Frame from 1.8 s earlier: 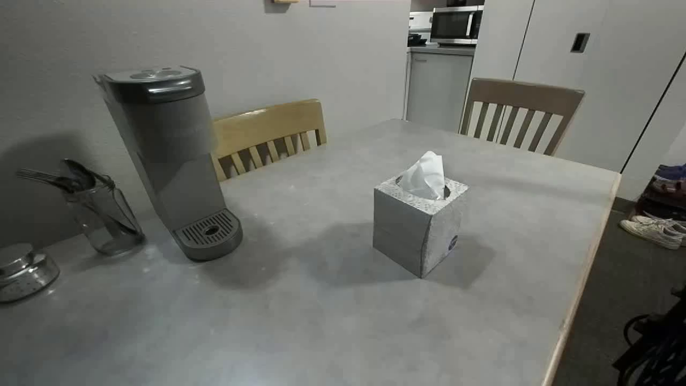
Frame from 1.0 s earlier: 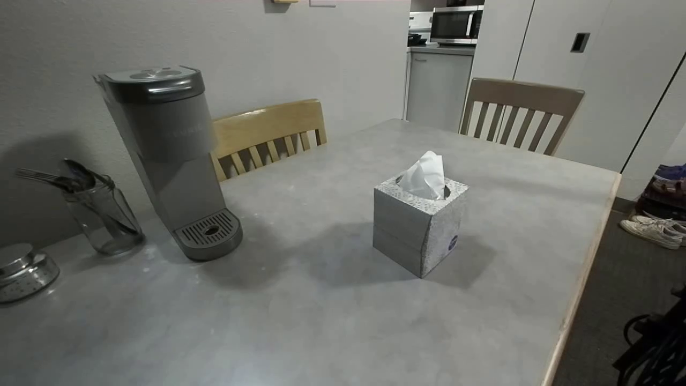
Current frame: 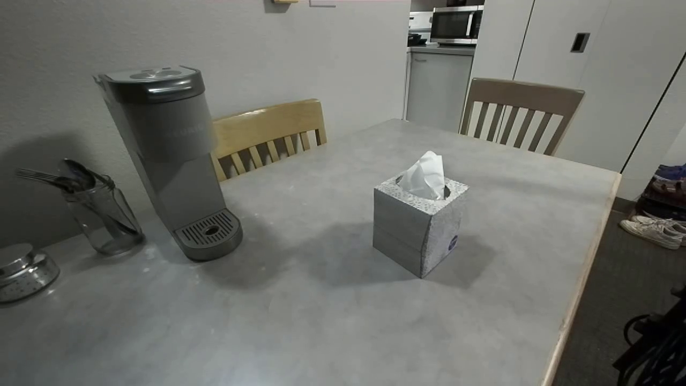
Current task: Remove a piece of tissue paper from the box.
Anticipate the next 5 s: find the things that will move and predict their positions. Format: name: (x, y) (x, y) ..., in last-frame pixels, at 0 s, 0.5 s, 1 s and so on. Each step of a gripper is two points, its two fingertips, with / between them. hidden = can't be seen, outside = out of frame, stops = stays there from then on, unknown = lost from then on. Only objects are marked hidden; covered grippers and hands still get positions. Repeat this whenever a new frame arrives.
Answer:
gripper: outside outside outside outside outside outside outside outside outside (501, 13)/outside (488, 39)/(472, 28)

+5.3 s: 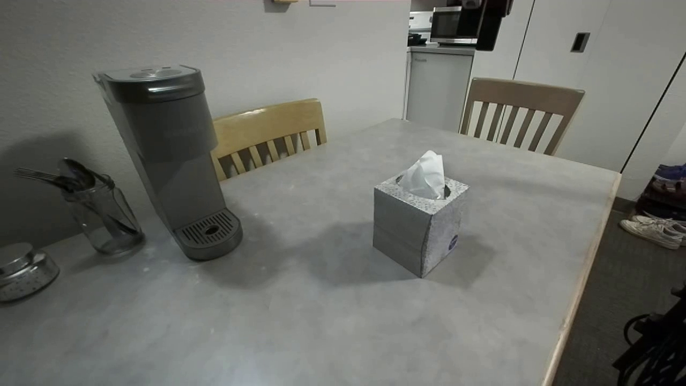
white tissue: (423, 177) (423, 177) (423, 177) (423, 177) (423, 177) (423, 177) (423, 177) (424, 177) (425, 173) (426, 163) (427, 152)
gripper: (482, 50)/(467, 39) (483, 51)/(466, 41) (483, 90)/(463, 86) (471, 128)/(450, 121) (465, 153)/(444, 147) (462, 153)/(440, 147) (453, 157)/(431, 152) (441, 167)/(423, 164) (432, 172)/(425, 171) (425, 168)/(425, 168) (427, 138)/(427, 138)

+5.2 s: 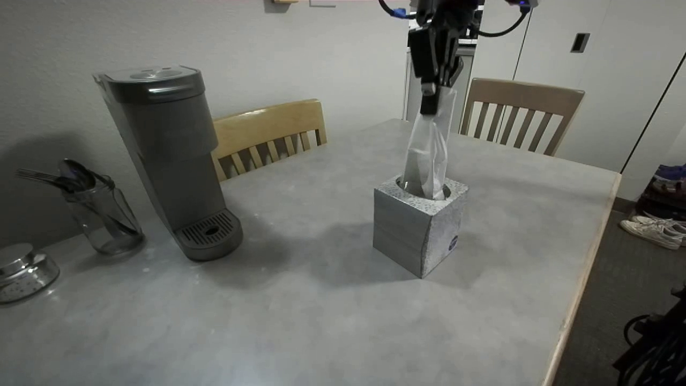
white tissue: (428, 148) (438, 123) (440, 107) (452, 87) (478, 75) (509, 95) (516, 125) (508, 153) (509, 176) (513, 188) (516, 195)
gripper: (430, 116)/(429, 116) (445, 75)/(444, 74) (453, 54)/(452, 54) (467, 32)/(467, 32) (500, 23)/(500, 23) (531, 44)/(531, 44) (534, 84)/(534, 84) (522, 113)/(522, 113) (521, 150)/(521, 150) (524, 174)/(524, 174) (525, 189)/(527, 191)

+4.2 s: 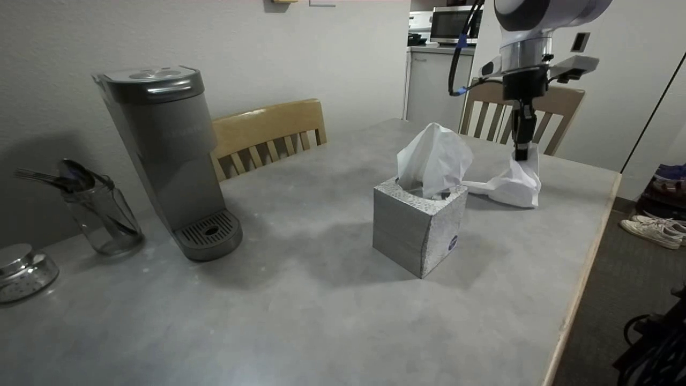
white tissue: (511, 183) (514, 191) (517, 198) (519, 199) (526, 211) stops
gripper: (522, 161)/(522, 161) (524, 182)/(525, 182) (524, 190)/(527, 193) (516, 172)/(523, 177) (513, 140)/(520, 145) (515, 114)/(521, 116) (514, 97)/(521, 93) (495, 84)/(505, 77) (474, 78)/(483, 73) (465, 82)/(474, 78) (463, 83)/(471, 80)

